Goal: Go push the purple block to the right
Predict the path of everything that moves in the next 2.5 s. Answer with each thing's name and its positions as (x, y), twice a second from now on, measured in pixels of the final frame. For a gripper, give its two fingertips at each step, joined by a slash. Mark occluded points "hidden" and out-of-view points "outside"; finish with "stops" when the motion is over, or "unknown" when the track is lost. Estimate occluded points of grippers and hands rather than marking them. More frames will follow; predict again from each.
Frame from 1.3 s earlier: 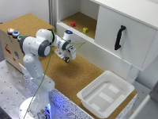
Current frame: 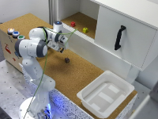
purple block: (67, 60) (67, 60) (67, 60) (68, 61) (71, 62) (72, 63)
robot gripper: (61, 52)/(62, 53) (61, 54)/(61, 54) (62, 56)/(62, 57) (64, 59)/(65, 59) (67, 60)/(68, 61) (69, 61)/(70, 61)

